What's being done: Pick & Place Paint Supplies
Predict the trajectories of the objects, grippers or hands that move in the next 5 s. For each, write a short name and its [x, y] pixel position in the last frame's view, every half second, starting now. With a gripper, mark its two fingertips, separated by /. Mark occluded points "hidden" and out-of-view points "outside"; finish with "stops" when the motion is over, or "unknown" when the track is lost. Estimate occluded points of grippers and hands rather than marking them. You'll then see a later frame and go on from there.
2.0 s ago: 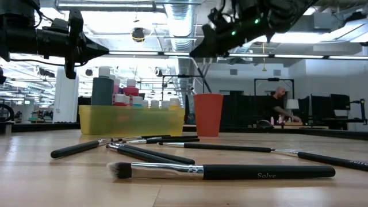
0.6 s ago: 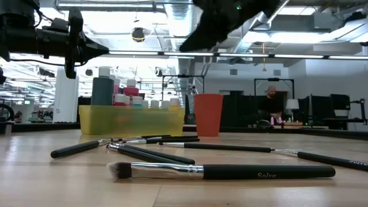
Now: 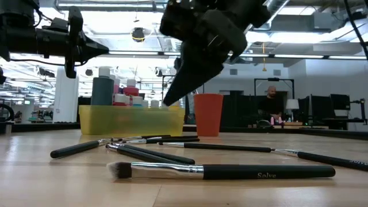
thin black brush: [215, 147] [215, 147] [215, 147] [215, 147] [215, 147] [215, 147] [215, 147] [215, 147] [197, 144] [174, 141] [152, 137]
thin black brush: [328, 160] [328, 160] [328, 160] [328, 160] [328, 160] [328, 160] [328, 160] [328, 160] [331, 159] [334, 158] [338, 157]
robot's right gripper: [166, 103]/[165, 104] [156, 129]/[158, 128] [150, 129]/[153, 129] [145, 146]/[150, 144] [154, 153]/[155, 153] [154, 111]/[155, 112] [153, 140]/[157, 139] [159, 153]/[159, 153] [151, 103]/[151, 103] [162, 54]/[162, 54] [121, 88]/[127, 91]

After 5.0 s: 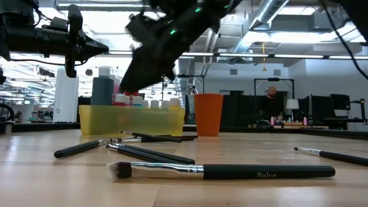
thin black brush: [152, 137] [152, 131] [153, 125] [145, 84] [180, 74] [203, 81] hidden hidden hidden hidden hidden
robot's right gripper: [121, 88]/[127, 91] [124, 127]/[132, 127] [134, 139]/[135, 139] [121, 80]/[121, 80] [168, 28]/[168, 28] [191, 63]/[191, 63] [188, 73]/[189, 74] [193, 67]/[195, 69] [257, 73]/[258, 76] [283, 124]/[293, 129] [278, 152]/[291, 152]

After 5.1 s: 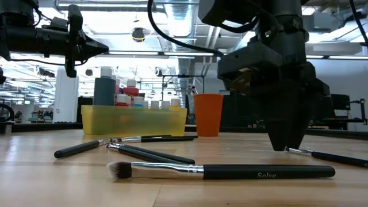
thin black brush: [333, 158] [331, 159] [330, 156] [312, 154] [294, 152] [290, 151] [289, 151] [285, 142] [251, 108] [216, 65] [200, 63]
robot's right gripper: [280, 153]/[292, 152] [293, 159]/[302, 158] [305, 174]/[305, 174] [250, 125]/[250, 125] [233, 126]/[237, 127] [226, 132]/[238, 134] [228, 156]/[236, 155] [231, 149]/[231, 149] [210, 102]/[210, 102] [199, 49]/[199, 49] [189, 40]/[189, 40]

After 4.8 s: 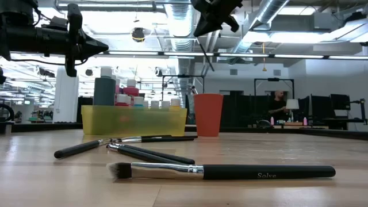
thin black brush: [205, 54] [194, 76] [197, 83] [199, 86] hidden hidden hidden hidden hidden hidden hidden
robot's right gripper: [195, 35]/[195, 35] [182, 59]/[182, 59] [189, 61]/[189, 61] [193, 68]/[193, 68] [196, 62]/[201, 64] [167, 33]/[171, 37] [110, 64]/[117, 69] [175, 99]/[172, 107] [140, 67]/[141, 84] [112, 133]/[119, 133] [94, 196]/[107, 184]

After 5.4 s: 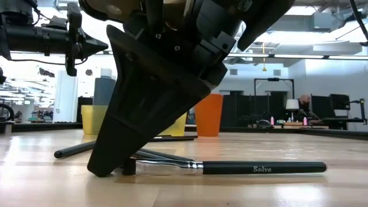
thick black angled brush: [219, 167] [253, 99] [196, 40] [195, 33] [200, 55] [200, 85] [202, 99] [203, 105] [205, 110] stops
thick black brush: [85, 147] [85, 147] [85, 147] [85, 147] [85, 147] [85, 147] [85, 147] [85, 147] [85, 147] [85, 147] [75, 147]
robot's right gripper: outside [121, 87]/[121, 87] [133, 10]/[133, 10] [158, 10]/[158, 10] [184, 34]/[184, 34] [187, 61]/[187, 61] [185, 64]/[189, 66] [151, 43]/[159, 50] [115, 104]/[129, 105] [105, 112]/[119, 114] [100, 147]/[115, 145]

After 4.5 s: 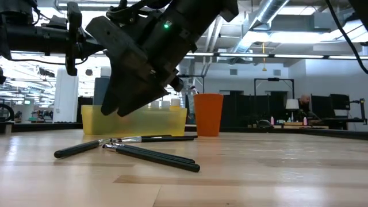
thick black brush: [85, 147] [75, 147] [34, 148] [20, 147] [25, 148] stops
thin black brush: [154, 153] [153, 153] [159, 153] [191, 157] [216, 155] [237, 153] [261, 151] [304, 151] hidden hidden hidden
robot's right gripper: [105, 112]/[119, 114] [100, 147]/[115, 145] [115, 156]/[115, 156] [128, 85]/[128, 85] [181, 116]/[190, 119] [186, 134]/[197, 134] [212, 157]/[220, 154] [243, 143]/[248, 139] [312, 128]/[312, 120] outside outside

